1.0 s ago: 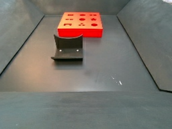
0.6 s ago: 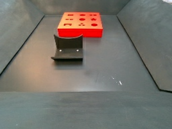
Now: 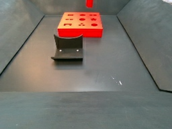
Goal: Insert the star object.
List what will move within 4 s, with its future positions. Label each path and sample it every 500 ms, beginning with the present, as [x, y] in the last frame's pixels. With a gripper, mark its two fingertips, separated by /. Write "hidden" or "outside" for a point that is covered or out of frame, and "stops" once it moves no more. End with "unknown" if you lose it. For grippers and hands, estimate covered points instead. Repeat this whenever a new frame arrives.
red star peg: [89, 2] [92, 4] [92, 7] [94, 10] [94, 13] [94, 16] [94, 18] stops
robot gripper: outside outside [89, 3]/[96, 4] [90, 5]/[97, 7] [90, 9]/[97, 10] [91, 12]/[97, 14] [91, 15]/[98, 16] stops

